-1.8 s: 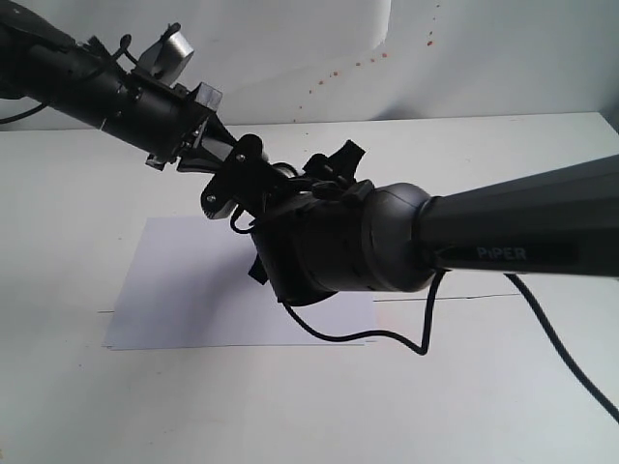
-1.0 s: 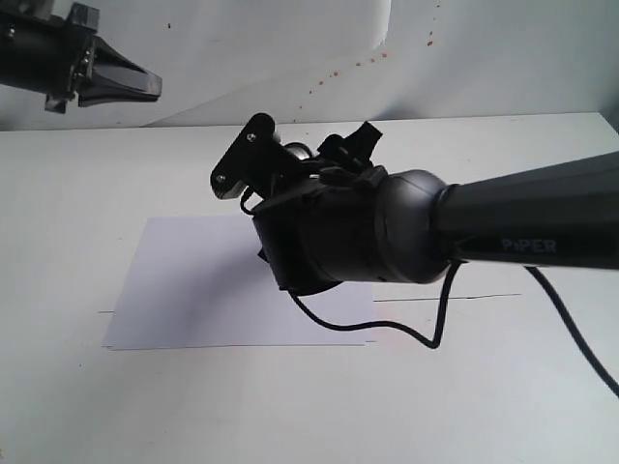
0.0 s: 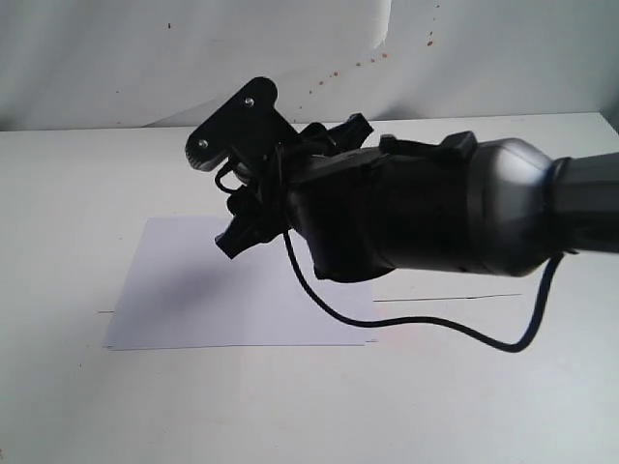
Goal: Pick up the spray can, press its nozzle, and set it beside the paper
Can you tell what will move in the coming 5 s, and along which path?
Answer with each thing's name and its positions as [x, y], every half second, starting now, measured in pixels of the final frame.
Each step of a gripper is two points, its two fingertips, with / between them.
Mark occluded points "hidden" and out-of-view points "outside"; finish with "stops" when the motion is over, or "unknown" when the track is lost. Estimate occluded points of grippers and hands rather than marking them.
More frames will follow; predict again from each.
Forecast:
spray can with coloured dots: [262, 192] [253, 171] [244, 148] [222, 138] [196, 138] [195, 137] [204, 156] [210, 160] [214, 157] [228, 142] [285, 112]
right gripper: [233, 222]/[281, 174] [221, 200]/[273, 153] [213, 177]/[265, 129] [189, 171]/[243, 119] [162, 175]/[218, 120] [160, 173]/[216, 118] [172, 192]/[225, 138] [178, 196]/[231, 141] [181, 192]/[233, 138] [193, 181]/[239, 126] [250, 146]/[284, 97]

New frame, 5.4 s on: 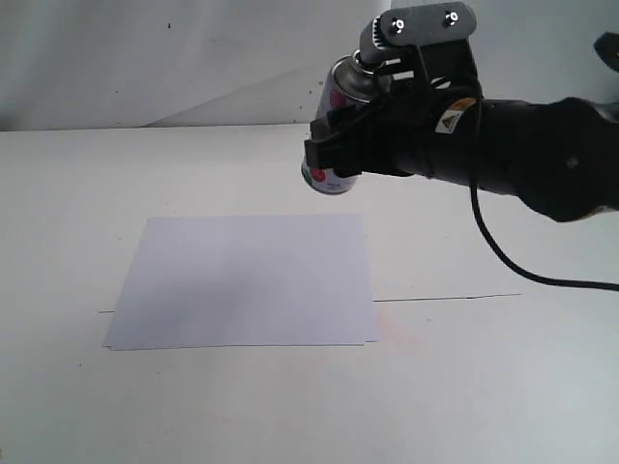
spray can with coloured dots: [342, 119] [410, 174] [416, 195] [425, 204] [428, 217] [427, 223] stops
right gripper: [311, 152]/[338, 104] [381, 205]/[403, 161] [386, 230]/[407, 185] [391, 233]/[415, 193] [392, 242]/[417, 205] [391, 247]/[417, 211] [391, 245]/[419, 201] [394, 227]/[424, 181] [410, 208]/[432, 168] [498, 163]/[508, 109] [562, 131]/[564, 66]

